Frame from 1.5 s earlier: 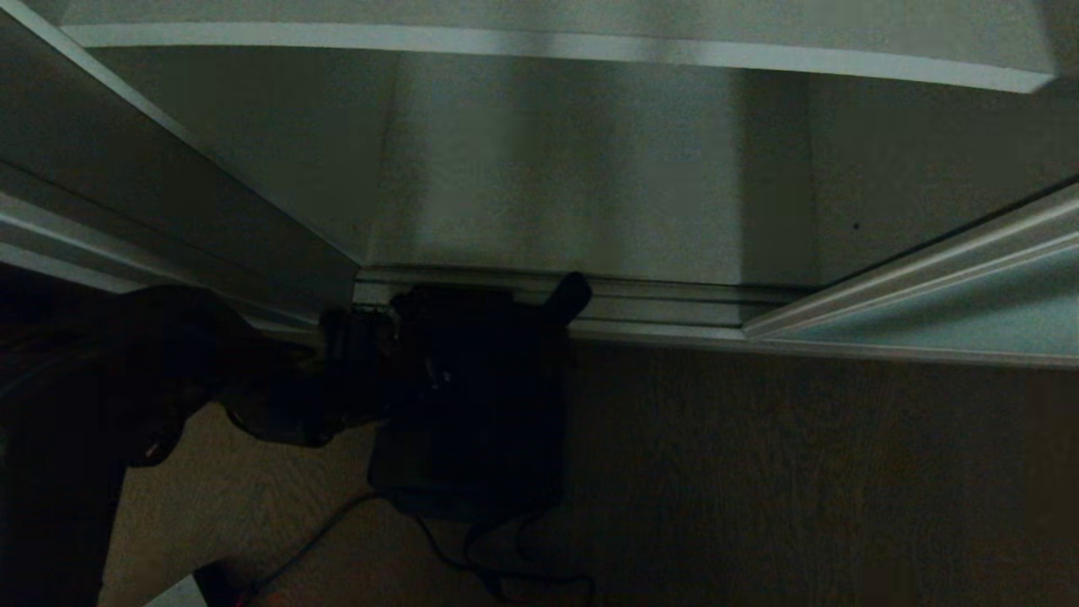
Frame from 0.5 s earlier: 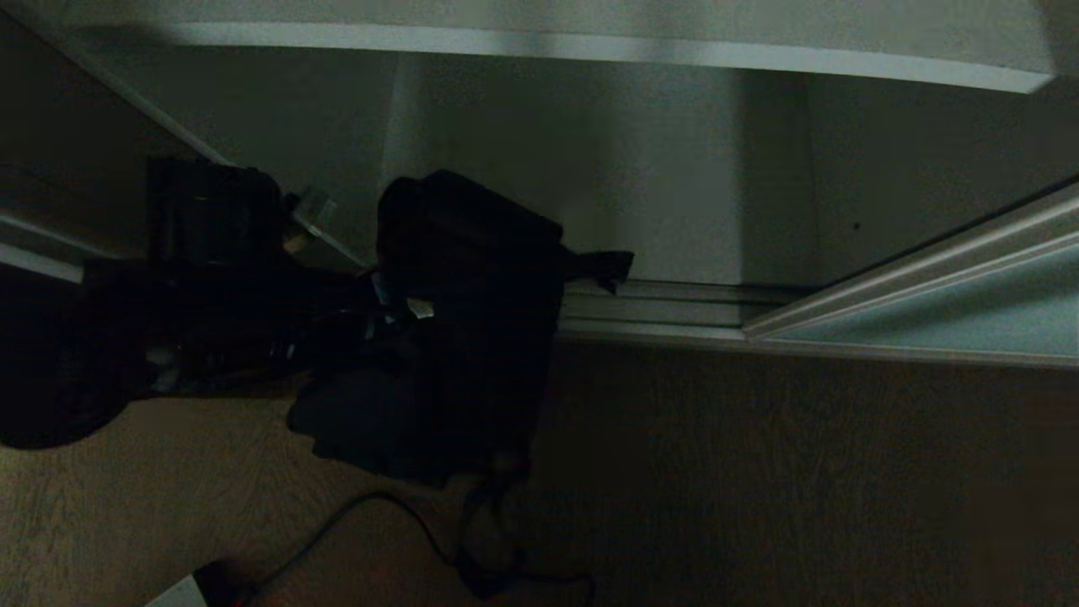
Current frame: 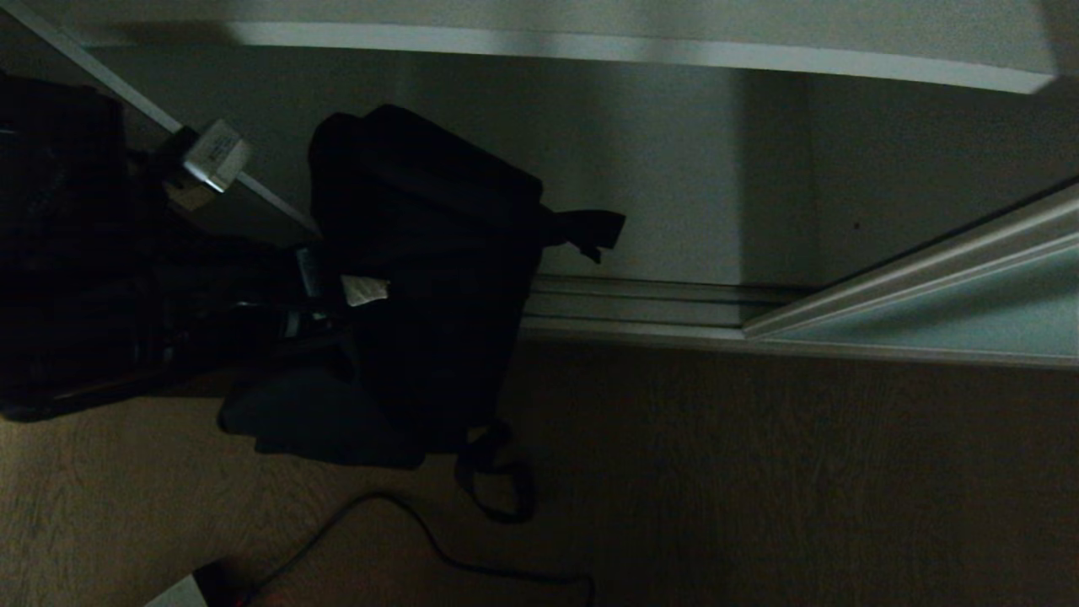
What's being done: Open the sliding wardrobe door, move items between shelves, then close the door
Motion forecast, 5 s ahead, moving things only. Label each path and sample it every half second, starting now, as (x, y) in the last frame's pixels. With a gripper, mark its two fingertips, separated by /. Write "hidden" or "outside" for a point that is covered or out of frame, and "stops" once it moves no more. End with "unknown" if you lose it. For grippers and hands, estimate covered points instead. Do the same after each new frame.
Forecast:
black shoulder bag: (401, 290) (365, 276) (330, 266) (308, 288) (328, 293) (334, 275) (330, 250) (350, 204) (386, 136) (401, 70) (464, 65)
pale blue sliding wardrobe door: (964, 297) (964, 297) (964, 297) (963, 296) (959, 294) (954, 284) (949, 268) (946, 261) stops
robot's left gripper: (364, 276)/(366, 275) (294, 280)/(296, 280) (255, 258)/(257, 258) (257, 281)/(260, 281) (276, 282)/(278, 282) (271, 240)/(273, 241) (273, 180)/(275, 180) (290, 115)/(293, 115) outside outside outside

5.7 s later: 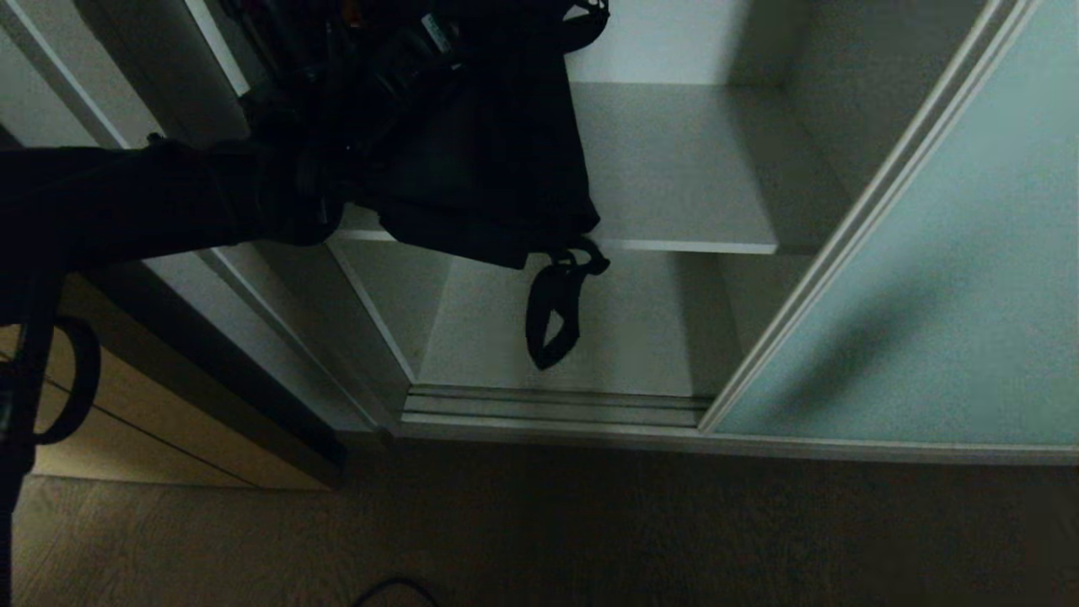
black shoulder bag: (475, 105) (479, 115) (478, 111) (484, 92) (508, 88) (519, 90) (522, 100) (530, 118) (537, 135) (539, 144) (539, 148)
pale blue sliding wardrobe door: (942, 258) (942, 258) (942, 258) (942, 258) (949, 291) (955, 369) (958, 428) stops
robot's left gripper: (430, 7)/(431, 6) (437, 48)/(438, 47) (427, 35)/(429, 35) outside outside outside outside outside (483, 20)/(492, 17) (480, 29)/(534, 13) (486, 15)/outside

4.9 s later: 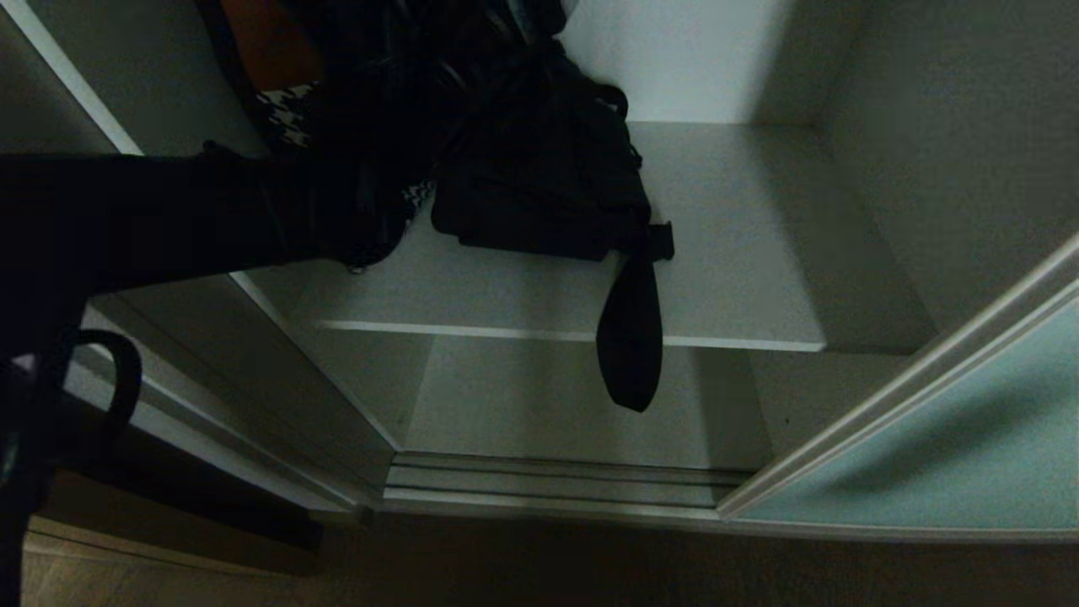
robot's left gripper: outside (538, 246)/(622, 203) (531, 364)/(626, 327) (583, 389)/(663, 365) (570, 350)/(572, 349) (336, 317)/(338, 317) (64, 343)/(66, 342) (29, 561)/(31, 561) outside outside outside

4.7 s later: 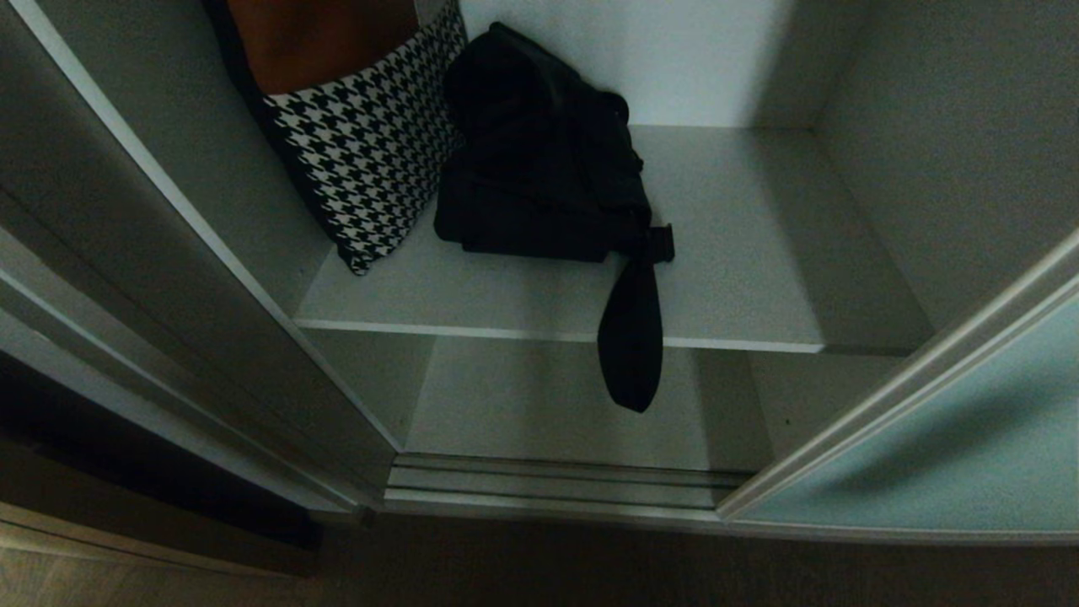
black shoulder bag: (541, 153) (541, 151) (543, 138) (544, 107) stops
pale blue sliding wardrobe door: (958, 428) (957, 419) (954, 371) (943, 270) (941, 259) stops

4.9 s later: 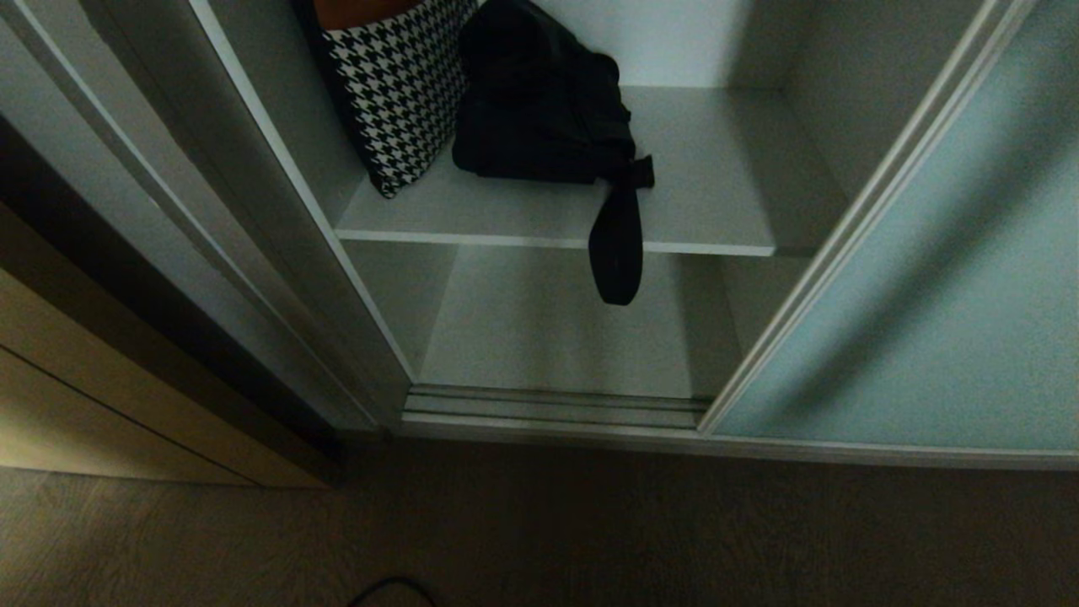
pale blue sliding wardrobe door: (941, 258) (941, 258) (941, 258) (941, 258) (941, 258) (940, 257) (926, 250) (905, 239) (895, 235) stops
robot's right gripper: outside outside (1044, 82)/(1044, 84) (1012, 76)/(1012, 78) (989, 85)/(989, 87) (978, 76)/(978, 78) (902, 66)/(902, 68) (861, 85)/(861, 88) (924, 62)/(924, 65) (850, 100)/(850, 102) (828, 93)/(828, 95)

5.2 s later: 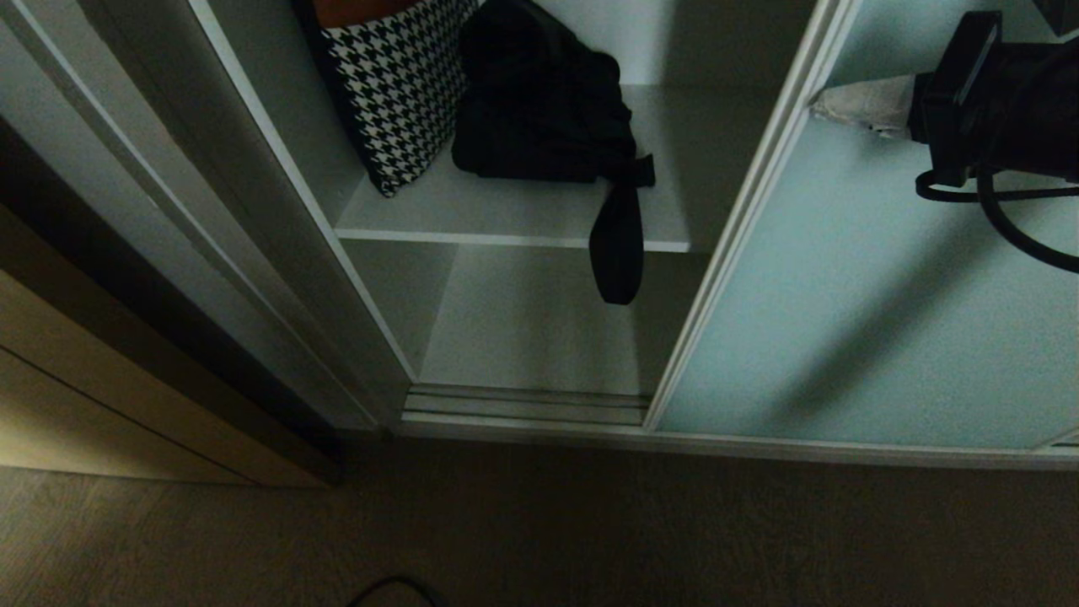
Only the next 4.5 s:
pale blue sliding wardrobe door: (892, 234) (891, 234) (884, 232) (860, 227) (819, 218) (778, 210) (750, 205) (723, 200) (699, 195) (693, 194)
robot's right gripper: (830, 75)/(831, 76) (822, 81)/(823, 82) (797, 90)/(798, 91) (720, 80)/(721, 82) (683, 60)/(683, 62) outside outside outside stops

